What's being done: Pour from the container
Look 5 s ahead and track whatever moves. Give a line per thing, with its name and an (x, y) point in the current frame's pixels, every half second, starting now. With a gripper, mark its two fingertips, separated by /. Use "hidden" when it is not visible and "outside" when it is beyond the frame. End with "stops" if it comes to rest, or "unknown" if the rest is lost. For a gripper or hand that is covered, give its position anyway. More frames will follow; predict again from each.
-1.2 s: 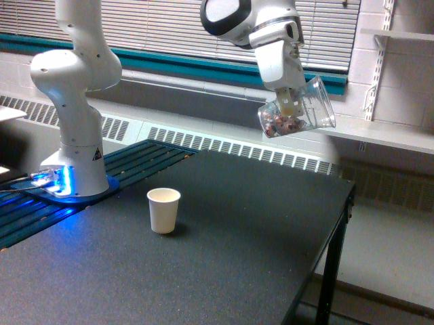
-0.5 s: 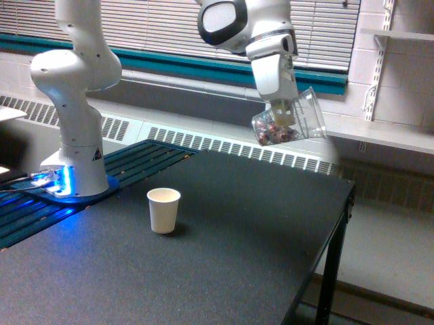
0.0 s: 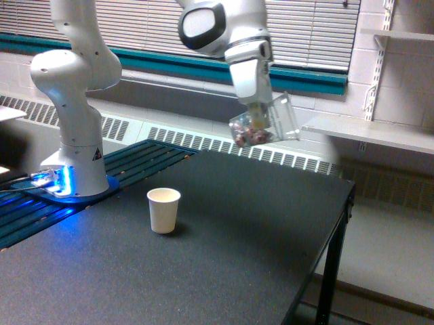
clear plastic container: (265, 123) (233, 132) (208, 139) (190, 140) (178, 137) (174, 132) (168, 130) (161, 128) (153, 129) (144, 135) (138, 142)
wrapped candies: (251, 137) (221, 144) (197, 149) (179, 149) (168, 145) (165, 140) (159, 137) (152, 135) (145, 135) (139, 141) (137, 151)
gripper: (264, 132)/(265, 132) (235, 139)/(236, 138) (208, 147)/(209, 147) (189, 148)/(190, 148) (176, 143)/(177, 143) (176, 137)/(177, 137) (166, 135)/(167, 135) (155, 133)/(156, 133) (153, 133)/(154, 133) (144, 140)/(145, 139) (137, 145)/(139, 144)

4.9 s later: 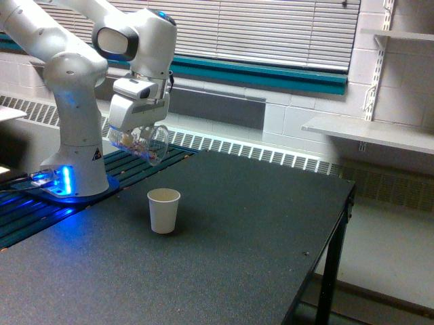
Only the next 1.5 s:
clear plastic container: (139, 141) (136, 144) (133, 148) (130, 151)
wrapped candies: (136, 146) (138, 170) (140, 195) (142, 220)
gripper: (138, 144)/(140, 143) (130, 151)/(132, 150) stops

